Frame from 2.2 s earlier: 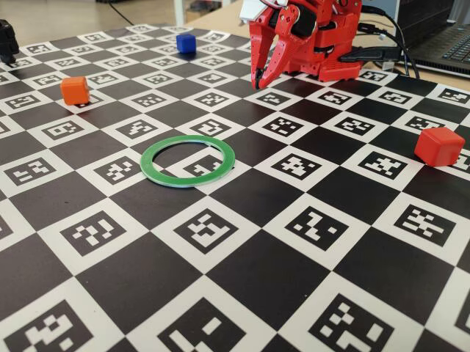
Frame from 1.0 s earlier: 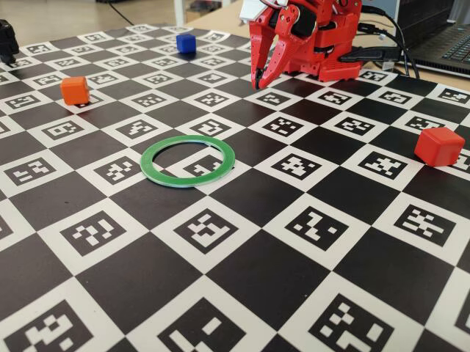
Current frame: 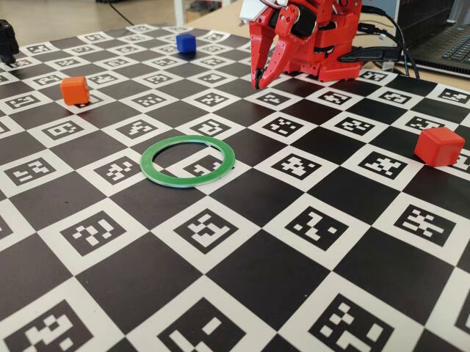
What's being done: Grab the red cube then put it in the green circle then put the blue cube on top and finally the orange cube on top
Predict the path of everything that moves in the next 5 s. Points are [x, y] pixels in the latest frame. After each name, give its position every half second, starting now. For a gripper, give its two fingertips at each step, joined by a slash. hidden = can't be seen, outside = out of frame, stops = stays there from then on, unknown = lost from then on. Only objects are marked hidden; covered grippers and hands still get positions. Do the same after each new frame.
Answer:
red robot gripper: [261, 87]/[255, 88] [261, 87]/[255, 88] [262, 87]/[255, 88] [271, 65]/[266, 66] outside outside [452, 85]/[419, 64] [462, 119]/[426, 87] [466, 160]/[430, 120] [462, 180]/[428, 140] [455, 176]/[429, 144]

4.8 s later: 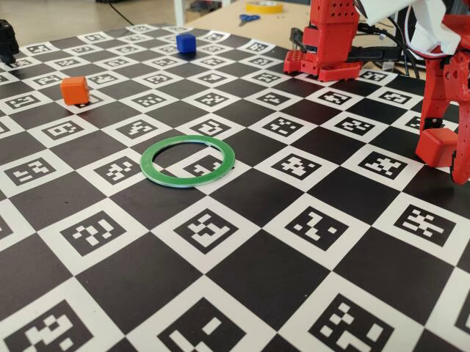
red cube: [440, 147] [440, 145] [430, 143] [406, 118] [328, 68] [251, 38] [205, 58] [189, 95] [190, 126] [191, 141] [192, 145]
red robot gripper: [459, 183]/[427, 144] [448, 165]/[433, 142] [440, 163]/[424, 139] [416, 138]/[401, 114] [325, 87]/[331, 66] [236, 53]/[260, 37] [188, 72]/[215, 56] [170, 110]/[199, 92] [173, 142]/[201, 124] [175, 158]/[202, 139] [176, 162]/[203, 143]

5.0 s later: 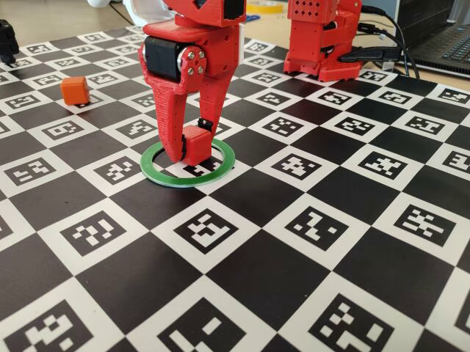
red robot gripper: [176, 162]/[203, 143] [162, 165]/[201, 143] [150, 167]/[201, 143] [148, 155]/[204, 133] [149, 94]/[209, 84] [152, 24]/[210, 27] [130, 10]/[187, 14] outside outside [165, 12]/[202, 12] [163, 21]/[200, 21]

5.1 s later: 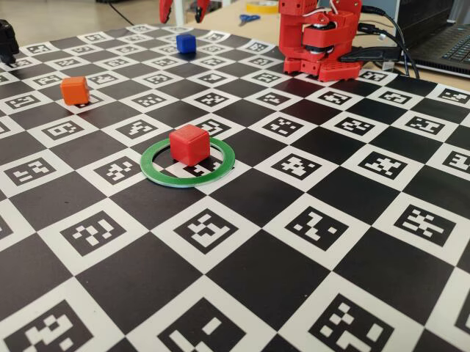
blue cube: [186, 43] [186, 43] [186, 43] [186, 43] [189, 42] [191, 32] [184, 6] hidden hidden hidden [196, 88]
red robot gripper: [163, 23]/[199, 23] [165, 39]/[201, 37] [164, 51]/[200, 47] [167, 51]/[198, 46] [179, 50]/[199, 45] [181, 41]/[201, 36] [173, 16]/[195, 10] outside outside outside [176, 108]/[207, 89]

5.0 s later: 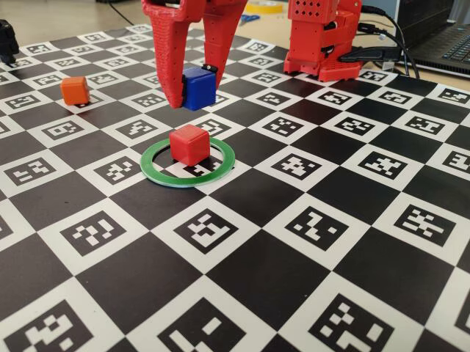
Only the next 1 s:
blue cube: [196, 88] [194, 101] [191, 113]
red robot gripper: [176, 108]/[207, 89] [175, 120]/[205, 101] [173, 132]/[202, 113]

